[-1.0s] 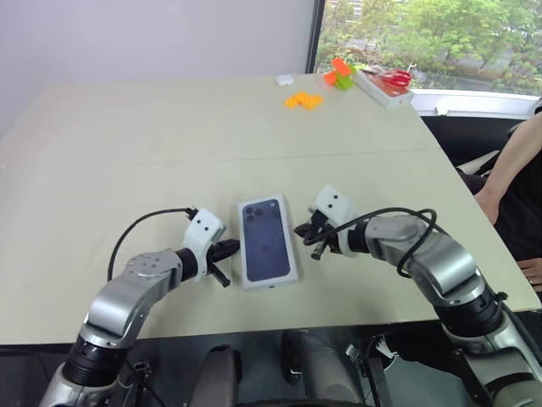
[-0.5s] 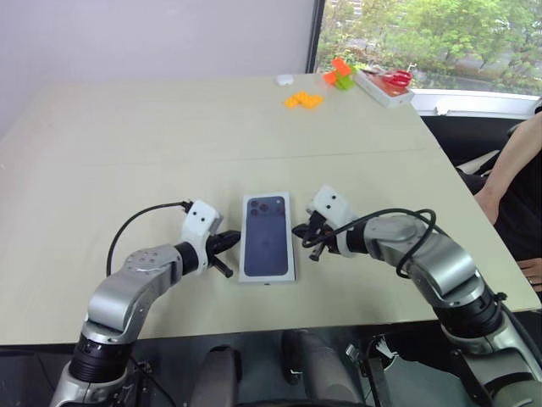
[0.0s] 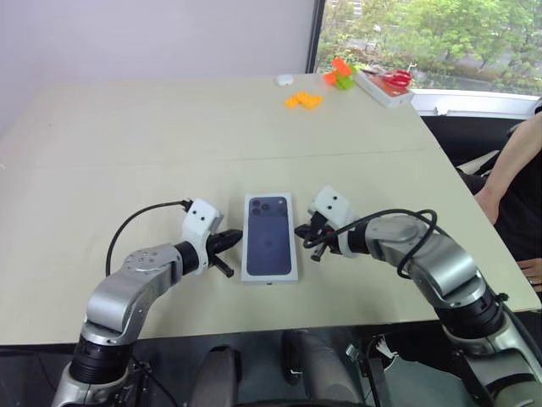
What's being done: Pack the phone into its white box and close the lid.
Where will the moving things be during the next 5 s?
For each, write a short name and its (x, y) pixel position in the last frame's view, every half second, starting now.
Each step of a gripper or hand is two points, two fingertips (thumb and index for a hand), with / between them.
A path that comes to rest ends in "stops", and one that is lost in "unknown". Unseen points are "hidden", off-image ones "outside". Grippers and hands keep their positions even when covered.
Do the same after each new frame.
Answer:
left gripper: (242, 232)/(242, 236) (243, 234)/(243, 237) (244, 234)/(244, 237) (247, 231)/(246, 234) (247, 231)/(246, 235) (246, 231)/(246, 235) (244, 231)/(244, 234) (240, 230)/(239, 233) (233, 231)/(233, 234) stops

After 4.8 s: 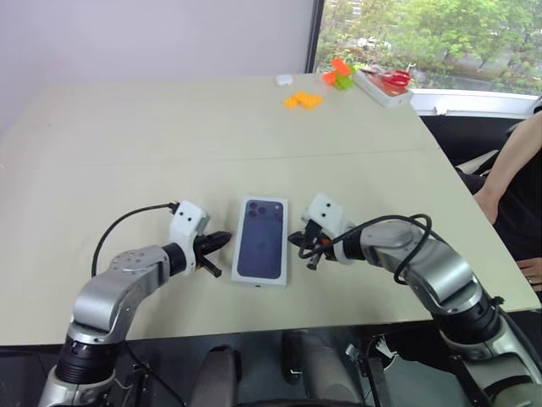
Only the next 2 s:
left gripper: (232, 234)/(231, 237) (228, 229)/(227, 232) (243, 205)/(242, 208) (246, 191)/(246, 194) (179, 185)/(178, 188)
right gripper: (287, 237)/(288, 240) (292, 237)/(292, 239) (286, 248)/(286, 252) (279, 250)/(280, 253) (311, 200)/(311, 203)
human hand on the left: (476, 205)/(489, 227) (478, 207)/(492, 229) (475, 203)/(489, 225) (469, 197)/(482, 219) (463, 191)/(474, 213)
human hand on the right: (517, 261)/(517, 270) (519, 263)/(520, 272) (515, 258)/(516, 268) (508, 250)/(509, 259) (499, 239)/(501, 248)

